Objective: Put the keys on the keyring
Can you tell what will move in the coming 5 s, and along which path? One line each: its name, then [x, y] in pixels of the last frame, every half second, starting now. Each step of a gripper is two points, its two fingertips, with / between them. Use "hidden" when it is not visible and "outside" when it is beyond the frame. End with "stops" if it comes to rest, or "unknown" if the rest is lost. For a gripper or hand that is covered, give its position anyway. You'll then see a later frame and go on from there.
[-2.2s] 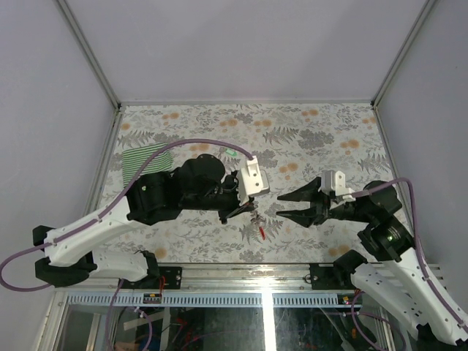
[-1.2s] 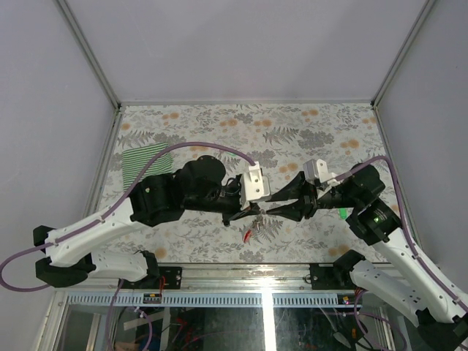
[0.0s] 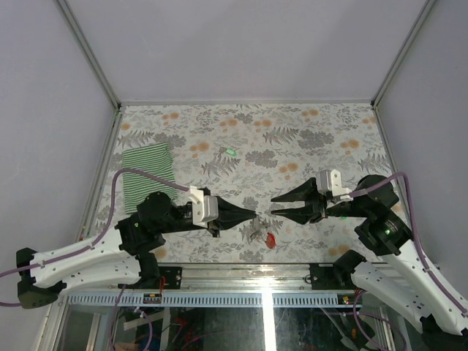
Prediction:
metal keyring with red handle and keys: [263, 230] [255, 230] [265, 227] [259, 231] [258, 231] [265, 228] [261, 228] [266, 223] [274, 222] [272, 228] [272, 233]
robot's left gripper: [257, 214]/[258, 215] [258, 211]/[258, 212] [260, 211]/[260, 211] [261, 210]/[261, 211] [261, 210]/[261, 211] [262, 210]/[263, 211] [261, 204]/[262, 210] [255, 196]/[258, 206] [260, 195]/[264, 205] [268, 207]/[270, 214] [269, 214]/[270, 219]
robot's right gripper: [271, 210]/[271, 200] [271, 211]/[270, 199] [271, 208]/[269, 198] [268, 208]/[266, 199] [265, 210]/[264, 203] [263, 210]/[262, 207] [263, 207]/[263, 207] [269, 203]/[269, 203] [276, 203]/[276, 203] [274, 211]/[274, 211] [272, 213]/[272, 213]

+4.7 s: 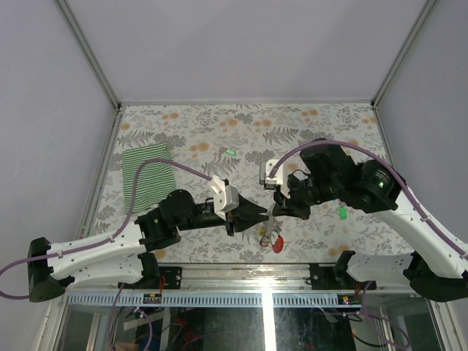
metal keyring with red handle and keys: [272, 233] [272, 234] [272, 232] [269, 232] [261, 233] [261, 230] [262, 232] stops
robot's left gripper: [269, 212]/[270, 217] [271, 215]/[271, 218] [271, 215]/[272, 216] [266, 217]/[266, 218] [255, 211]/[255, 212] [252, 212]/[252, 212] [256, 214]/[256, 214] stops
robot's right gripper: [273, 213]/[273, 213] [271, 214]/[271, 214] [271, 214]/[271, 214] [265, 212]/[266, 202] [258, 210]/[259, 200] [259, 211]/[260, 202] [255, 213]/[255, 206] [259, 215]/[260, 205] stops

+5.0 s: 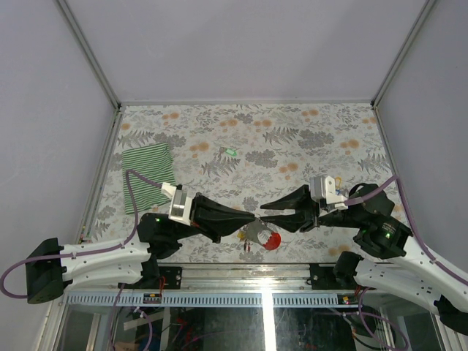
metal keyring with red handle and keys: [262, 234] [263, 233] [262, 234] [263, 234] [263, 234] [265, 231] [268, 230] [273, 218] [278, 198] [276, 195] [272, 191]
robot's left gripper: [255, 215]/[255, 216] [255, 215]/[255, 216] [255, 215]/[255, 216] [256, 215]/[256, 216] [258, 216]/[258, 216] [257, 213]/[257, 218] [256, 203]/[257, 212] [258, 208]/[259, 216] [246, 183]/[260, 198] [262, 190]/[284, 212] [260, 183]/[282, 198]
robot's right gripper: [259, 216]/[259, 207] [259, 216]/[260, 207] [261, 216]/[262, 208] [260, 216]/[260, 207] [256, 215]/[256, 210] [256, 214]/[256, 214] [261, 212]/[261, 212] [265, 208]/[265, 208] [276, 171]/[276, 171] [278, 165]/[278, 165] [276, 167]/[276, 167]

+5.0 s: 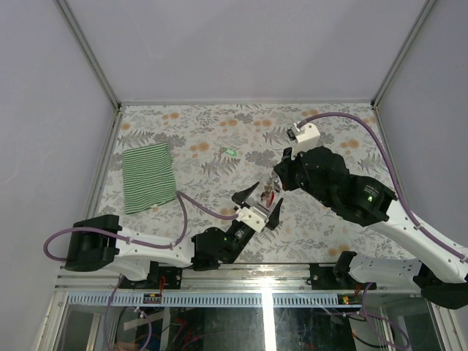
metal keyring with red handle and keys: [271, 190] [271, 187] [269, 188] [271, 188] [271, 190] [271, 191] [270, 193] [283, 214] [273, 232] [277, 240] [279, 243]
robot's left gripper: [260, 183]/[282, 197] [268, 187]/[271, 189] [265, 189]/[266, 190] [267, 194]/[269, 195] [268, 194]/[269, 195] [267, 194]/[268, 195] [265, 195]/[266, 196] [260, 200]/[268, 212] [269, 211]/[274, 220] [275, 220]/[277, 226] [277, 225]/[278, 227]
robot's right gripper: [276, 167]/[276, 167] [279, 166]/[279, 166] [276, 169]/[276, 169] [275, 172]/[275, 172] [276, 172]/[276, 172] [281, 173]/[281, 173] [282, 176]/[282, 176] [285, 192]/[285, 192] [279, 214]/[279, 214] [277, 221]/[277, 221] [277, 223]/[277, 223]

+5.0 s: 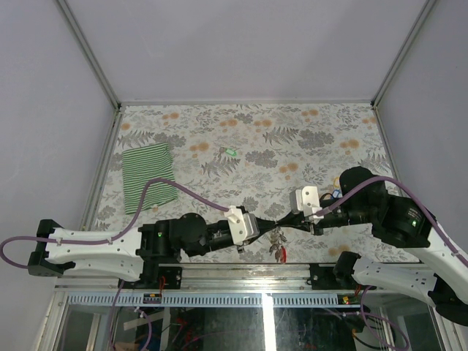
metal keyring with red handle and keys: [279, 243] [275, 240] [256, 236] [264, 238] [262, 241] [261, 242] [269, 235] [282, 223] [276, 224] [281, 224] [277, 226]
robot's left gripper: [277, 225]/[278, 227] [274, 225]/[274, 226] [260, 221]/[260, 222] [261, 223]/[261, 224] [261, 225]/[261, 225] [262, 226]/[262, 226] [255, 203]/[264, 232] [246, 200]/[261, 221] [237, 188]/[255, 202] stops
robot's right gripper: [277, 223]/[277, 223] [277, 223]/[277, 220] [275, 219]/[275, 209] [267, 222]/[267, 211] [263, 223]/[262, 214] [260, 223]/[260, 223] [270, 213]/[270, 213] [283, 211]/[283, 211] [282, 211]/[282, 211] [280, 211]/[280, 211] [273, 214]/[273, 214]

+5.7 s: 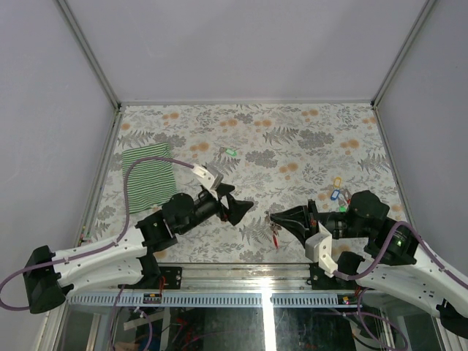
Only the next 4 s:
metal keyring with red handle and keys: [273, 229] [266, 227] [270, 219] [267, 215] [268, 219] [266, 221] [263, 222] stops
robot's left gripper: [236, 188]/[253, 202] [235, 174]/[254, 184] [229, 163]/[251, 165] [214, 154]/[236, 150] [215, 151]/[228, 147] [219, 149]/[228, 145] stops
robot's right gripper: [269, 217]/[269, 217] [269, 210]/[269, 210] [273, 204]/[273, 204] [276, 204]/[276, 204] [275, 207]/[275, 207] [275, 208]/[275, 208] stops

